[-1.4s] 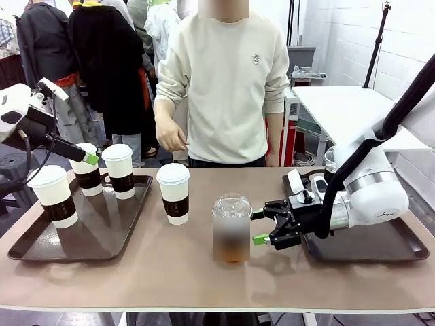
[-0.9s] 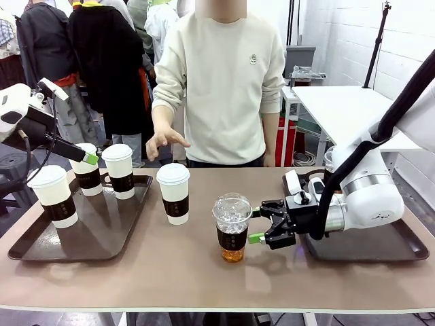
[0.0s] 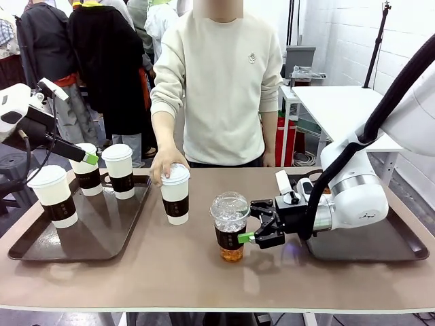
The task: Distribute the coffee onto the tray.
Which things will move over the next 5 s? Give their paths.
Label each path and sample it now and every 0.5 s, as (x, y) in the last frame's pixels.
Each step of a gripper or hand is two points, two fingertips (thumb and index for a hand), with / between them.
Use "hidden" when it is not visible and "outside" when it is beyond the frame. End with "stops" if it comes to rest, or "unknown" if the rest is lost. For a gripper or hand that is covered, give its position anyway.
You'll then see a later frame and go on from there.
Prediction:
white lidded paper cup with black sleeve: (175, 194) (175, 194) (173, 176) (164, 165) (142, 162) (120, 159) (110, 167) (106, 180) (103, 194) stops
clear iced coffee cup with black sleeve: (230, 225) (227, 225) (226, 227) (228, 226) (233, 223) (238, 220) (261, 215) (294, 210) (327, 204) (334, 205) (334, 205)
right gripper: (239, 238)/(235, 213) (230, 238)/(228, 213) (227, 242)/(223, 218) (226, 243)/(222, 221) (229, 240)/(226, 219) (232, 237)/(230, 217) (253, 232)/(251, 213) (285, 226)/(284, 207) (317, 219)/(317, 201) (324, 220)/(324, 202) (324, 221)/(324, 203)
hand on the left: (189, 168)/(168, 177) (189, 168)/(170, 178) (186, 151)/(169, 159) (176, 139)/(159, 147) (157, 137)/(136, 143) (137, 135)/(113, 139) (127, 144)/(103, 148) (124, 160)/(100, 165) (121, 177)/(98, 181) (147, 159)/(122, 162) (223, 131)/(222, 137)
hand on the right: (263, 169)/(266, 176) (262, 168)/(266, 175) (263, 169)/(266, 176) (264, 169)/(267, 176) (265, 169)/(268, 176) (266, 169)/(269, 175) (266, 168)/(269, 175) (265, 168)/(269, 175) (265, 168)/(268, 175) (267, 168)/(271, 175) (274, 170)/(278, 177)

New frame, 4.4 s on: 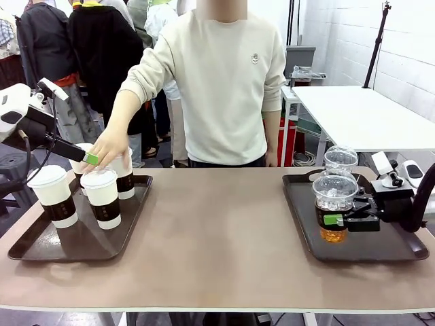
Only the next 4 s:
right gripper: (324, 219)/(324, 202) (323, 221)/(323, 202) (326, 221)/(326, 203) (328, 218)/(328, 200) (329, 219)/(328, 201) (330, 220)/(329, 199) (336, 220)/(333, 198) (343, 222)/(340, 199) (346, 223)/(343, 200)
hand on the left: (127, 168)/(97, 170) (225, 124)/(224, 130) (218, 152)/(215, 159) (216, 160)/(212, 165) (208, 162)/(205, 167) (195, 166)/(190, 172) (190, 167)/(184, 173) outside outside
hand on the right: (266, 168)/(269, 175) (273, 170)/(276, 177) (280, 170)/(283, 177) (280, 171)/(283, 178) (276, 172)/(280, 178) (271, 171)/(274, 178) (268, 170)/(271, 176) outside outside

